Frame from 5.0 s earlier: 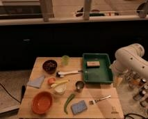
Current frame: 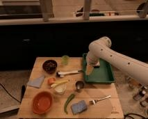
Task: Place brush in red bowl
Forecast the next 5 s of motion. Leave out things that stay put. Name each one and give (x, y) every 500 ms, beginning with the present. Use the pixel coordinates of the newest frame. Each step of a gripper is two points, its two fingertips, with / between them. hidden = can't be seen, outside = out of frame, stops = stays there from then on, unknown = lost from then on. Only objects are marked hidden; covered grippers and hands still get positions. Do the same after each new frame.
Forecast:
robot's right gripper: (87, 74)/(87, 60) (83, 73)/(84, 59) (81, 73)/(82, 59) (81, 73)/(82, 60) (81, 74)/(82, 61) (81, 75)/(82, 62) (81, 76)/(82, 63) (81, 76)/(82, 64) (78, 77)/(76, 65) (77, 78)/(74, 66) (75, 80)/(72, 69)

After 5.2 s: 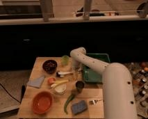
white dish brush with black bristles: (68, 73) (66, 75) (65, 76) (63, 78) (62, 79) (60, 81) (59, 82) (58, 84) (56, 85) (55, 86) (53, 88)
robot's right gripper: (75, 80)/(71, 70) (72, 76)/(71, 73) (72, 75)/(72, 74) (70, 72)/(70, 71) (69, 69)/(68, 68) (66, 68)/(66, 67) (68, 71)/(67, 70) (67, 74)/(66, 73) (64, 77)/(63, 77) (61, 80)/(60, 80) (58, 84)/(57, 84)

